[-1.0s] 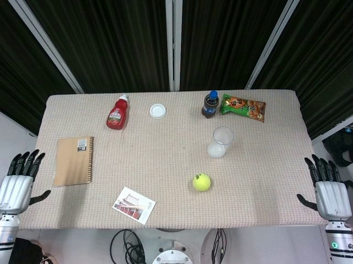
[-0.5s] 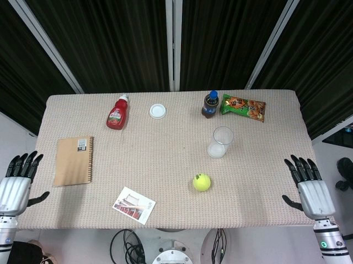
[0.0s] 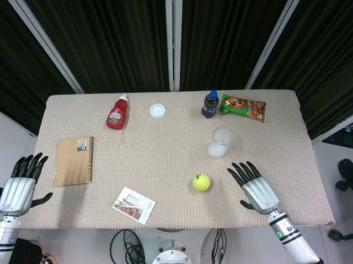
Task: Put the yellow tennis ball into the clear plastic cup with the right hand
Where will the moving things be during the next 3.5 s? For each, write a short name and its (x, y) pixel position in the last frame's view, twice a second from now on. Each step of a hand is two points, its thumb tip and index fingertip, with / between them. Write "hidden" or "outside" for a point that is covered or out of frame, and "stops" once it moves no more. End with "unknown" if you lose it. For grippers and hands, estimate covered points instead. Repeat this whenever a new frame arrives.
yellow tennis ball: (202, 182) (202, 182) (201, 183) (203, 174) (225, 143) (232, 135) (222, 144) (217, 148)
left robot hand: (52, 194)/(47, 157) (50, 193)/(45, 156) (47, 192)/(41, 156) (45, 193)/(38, 156) stops
right robot hand: (241, 202)/(228, 169) (216, 196)/(200, 167) (205, 194)/(190, 172) (206, 184)/(196, 166) (226, 153)/(220, 132) (234, 143)/(230, 120) (230, 147)/(224, 116) (260, 162)/(259, 128)

